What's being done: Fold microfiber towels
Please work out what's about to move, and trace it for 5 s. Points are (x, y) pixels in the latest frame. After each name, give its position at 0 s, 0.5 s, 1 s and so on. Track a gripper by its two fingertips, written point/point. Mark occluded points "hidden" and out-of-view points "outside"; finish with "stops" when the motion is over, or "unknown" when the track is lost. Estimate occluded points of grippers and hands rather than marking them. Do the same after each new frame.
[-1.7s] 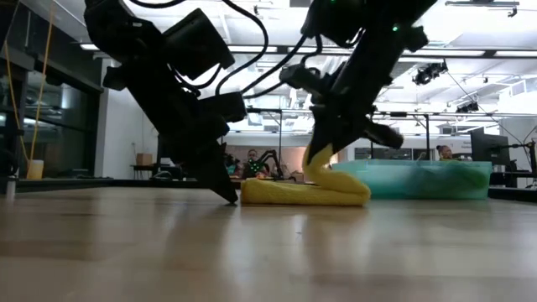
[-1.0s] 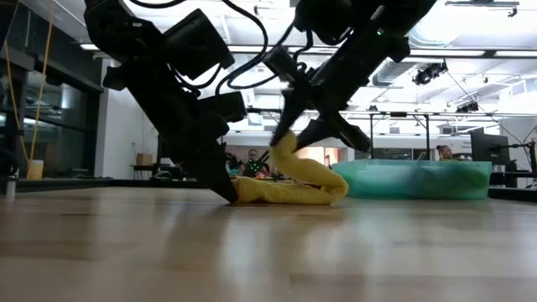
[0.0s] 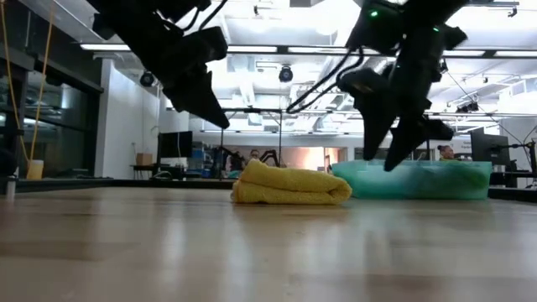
yellow microfiber towel: (289, 185) (289, 185) (289, 185) (288, 185) (276, 184) (294, 158) (352, 94) (369, 92) (401, 106) (418, 120) (402, 133)
robot's left gripper: (228, 127)/(228, 127) (228, 127)/(228, 127) (232, 123)/(232, 123) (229, 137)/(229, 137) (209, 201)/(209, 201) (194, 161)/(194, 161) (215, 80)/(215, 80) (215, 85)/(215, 85) stops
robot's right gripper: (367, 160)/(386, 170) (352, 146)/(373, 172) (334, 167)/(355, 194) (316, 175)/(337, 203) (299, 183)/(317, 204) (313, 147)/(314, 147) (366, 59)/(366, 59) (382, 70)/(382, 70) (382, 55)/(382, 55) (440, 78)/(440, 78) (412, 110)/(412, 110)

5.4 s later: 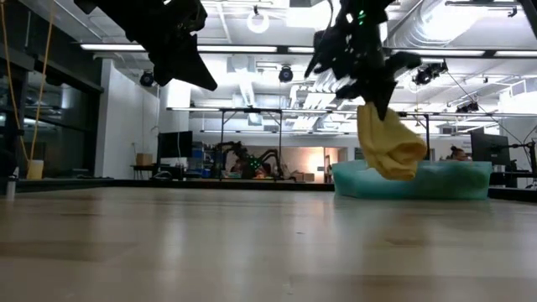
yellow microfiber towel: (388, 144) (372, 155) (369, 159) (368, 161) (367, 163) (365, 166) (365, 166) (366, 167) (368, 168) (370, 168) (372, 171)
robot's right gripper: (381, 120)/(381, 120) (361, 149)/(361, 149) (353, 155)/(353, 155) (355, 156)/(355, 156) (358, 155)/(358, 155) (351, 156)/(350, 155) (348, 142)/(349, 141) (372, 151)/(372, 151) (362, 166)/(362, 166) (373, 179)/(373, 179) (364, 157)/(364, 157)

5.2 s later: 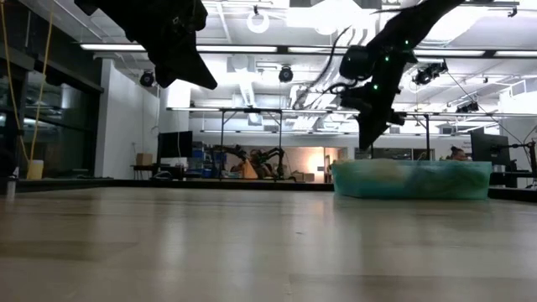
yellow microfiber towel: hidden hidden hidden hidden hidden (441, 215) (328, 203) (305, 200) (306, 200) (308, 200) (300, 195)
robot's left gripper: (216, 87)/(216, 87) (216, 87)/(216, 87) (216, 87)/(216, 87) (216, 87)/(216, 87) (216, 87)/(216, 87) (216, 85)/(216, 85) (215, 84)/(215, 84) (220, 123)/(218, 122) (199, 197)/(169, 200) (206, 214)/(192, 220) (218, 164)/(218, 164)
robot's right gripper: (362, 150)/(362, 150) (352, 175)/(352, 175) (392, 86)/(392, 86) outside outside (398, 206)/(398, 206) (292, 122)/(292, 122) (321, 52)/(321, 52) (336, 79)/(336, 79) (337, 81)/(337, 81) (343, 76)/(343, 76)

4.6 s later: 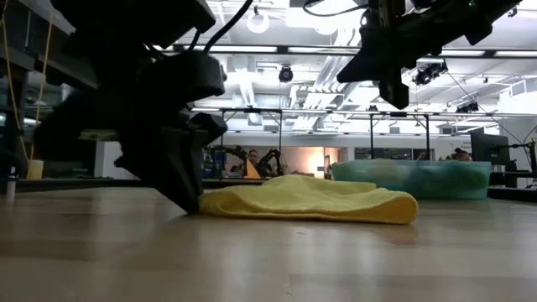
yellow microfiber towel: (309, 200) (298, 194) (304, 169) (264, 185) (253, 189) (253, 189) (253, 189) (253, 189) (245, 165) (236, 135) (247, 113)
robot's left gripper: (203, 210)/(199, 212) (234, 145)/(234, 145) (262, 108)/(262, 108) (200, 151)/(200, 151) (175, 174)/(175, 174) (173, 174)/(173, 174) (174, 174)/(174, 174) (175, 174)/(175, 174) (174, 174)/(174, 174) (185, 100)/(185, 100) (210, 27)/(210, 27)
robot's right gripper: (337, 80)/(337, 80) (343, 77)/(343, 77) (349, 76)/(349, 76) (357, 67)/(357, 67) (275, 114)/(275, 116) (179, 167)/(189, 171) (173, 188)/(183, 189) (158, 194)/(168, 197) (171, 202)/(172, 203) (236, 88)/(236, 88) (327, 52)/(327, 52)

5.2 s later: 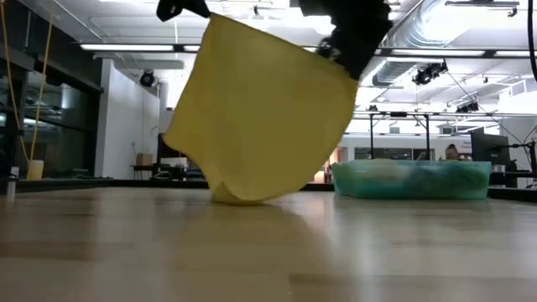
yellow microfiber towel: (264, 109) (261, 111) (252, 107) (233, 130) (220, 154) (214, 167) (224, 177) (241, 182) (243, 181) (231, 184) (220, 188)
robot's left gripper: (208, 17)/(208, 17) (187, 24)/(187, 24) (167, 40)/(167, 40) (139, 66)/(139, 66) (35, 139)/(35, 139) (5, 137)/(5, 137) (100, 152)/(100, 152) (133, 151)/(133, 151) (138, 161)/(138, 161) (130, 164)/(130, 164) (121, 165)/(121, 165)
robot's right gripper: (358, 79)/(358, 79) (368, 64)/(368, 64) (324, 42)/(324, 42) (318, 62)/(318, 62) (328, 113)/(328, 113) (360, 117)/(360, 117) (365, 164)/(365, 164) (353, 160)/(353, 160) (346, 160)/(346, 160) (340, 160)/(342, 158) (339, 160)/(346, 155)

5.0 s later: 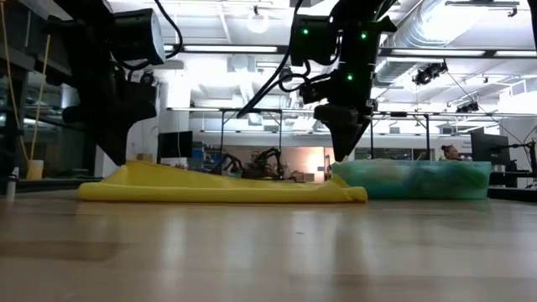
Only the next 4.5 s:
robot's left gripper: (121, 165)/(121, 165) (120, 161)/(123, 163) (168, 142)/(171, 139) (147, 201)/(147, 201) (135, 197)/(135, 197) (119, 191)/(119, 191) (161, 147)/(161, 147) (130, 158)/(130, 159) (126, 150)/(114, 147) (137, 163)/(129, 158)
robot's right gripper: (339, 160)/(346, 155) (349, 157)/(350, 151) (358, 139)/(359, 142) (342, 181)/(342, 181) (380, 204)/(380, 204) (385, 157)/(385, 157) (360, 152)/(367, 160) (351, 146)/(355, 158) stops

